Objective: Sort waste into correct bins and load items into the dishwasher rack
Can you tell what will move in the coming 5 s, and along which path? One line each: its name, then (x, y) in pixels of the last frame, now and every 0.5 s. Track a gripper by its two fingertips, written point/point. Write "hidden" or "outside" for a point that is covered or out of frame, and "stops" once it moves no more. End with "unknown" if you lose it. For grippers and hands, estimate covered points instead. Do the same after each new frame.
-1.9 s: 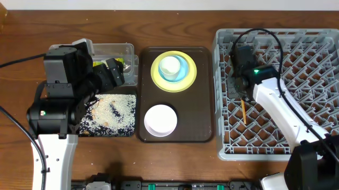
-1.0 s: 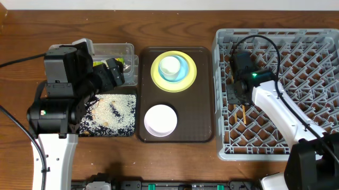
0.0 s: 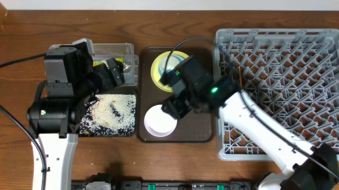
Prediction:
white bowl: (160, 120) (160, 120) (160, 120) (160, 120) (160, 120) (160, 120) (164, 116) (167, 111) (167, 108) (166, 108) (168, 111)
robot's right gripper: (161, 111)/(170, 104) (143, 135)/(150, 124) (145, 137)/(151, 128) (151, 133)/(151, 133) (151, 135)/(154, 131) (148, 135)/(151, 130) (154, 137)/(158, 132) (170, 129)/(174, 124) (173, 123)/(178, 117) (164, 113)/(167, 110) (174, 113)/(175, 112)

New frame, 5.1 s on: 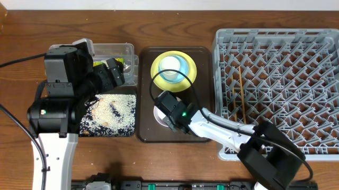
white bowl: (169, 111) (170, 111) (170, 111) (176, 112) (177, 112) (177, 112) (177, 112) (177, 112) (179, 113) stops
robot's right gripper: (175, 114)/(177, 113) (181, 107)/(183, 105) (176, 106)/(176, 106) (188, 112)/(188, 112) (167, 108)/(171, 104) (163, 128)/(169, 120) (168, 128)/(172, 121) (171, 129)/(174, 124) (175, 129)/(176, 128) (176, 130)/(176, 129) (173, 131)/(173, 131)

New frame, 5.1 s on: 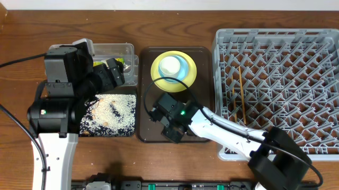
white bowl: (179, 115) (178, 111) (209, 97) (234, 99) (233, 111) (234, 113) (234, 113) (235, 114) (238, 117) (241, 123) (241, 127)
robot's right gripper: (170, 132)/(170, 132) (169, 119)/(169, 119) (213, 93)/(213, 93) (242, 98)/(242, 98) (239, 108)/(239, 108) (238, 111)/(238, 111) (238, 112)/(238, 112) (239, 112)/(239, 112) (246, 112)/(246, 112) (257, 118)/(259, 119) (271, 106)/(277, 111)

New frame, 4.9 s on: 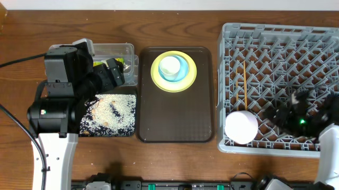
robot's right gripper: (264, 112)/(270, 117) (265, 95)/(277, 99) (231, 93)/(246, 93) (223, 93)/(233, 93) (222, 97)/(224, 97) (220, 100)/(220, 100) (219, 103)/(219, 103) (215, 103)/(221, 103) (203, 63)/(211, 63) (162, 59)/(168, 54) (154, 71)/(159, 66)

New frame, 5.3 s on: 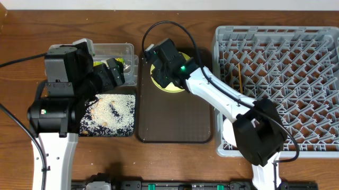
white cup: hidden hidden hidden hidden (227, 33) (230, 35) (233, 36) (233, 34) (230, 34) (234, 37) (241, 41)
robot's right gripper: (157, 73)/(162, 69) (165, 76)/(168, 74) (167, 74)/(167, 74) (173, 57)/(173, 57) (226, 33)/(226, 33) (241, 40)/(241, 40) (241, 36)/(241, 36) (240, 34)/(240, 34) (235, 39)/(235, 38) (246, 43)/(247, 43) (250, 49)/(253, 50)

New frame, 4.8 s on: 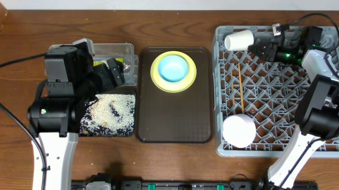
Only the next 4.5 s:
robot's right gripper: (249, 48)/(251, 48) (255, 48)/(258, 49) (268, 32)/(272, 32) (247, 43)/(247, 43) (249, 44)/(249, 44) (248, 36)/(249, 36) (248, 37)/(248, 37) (245, 27)/(253, 26) (239, 29)/(253, 28) (216, 49)/(229, 47)

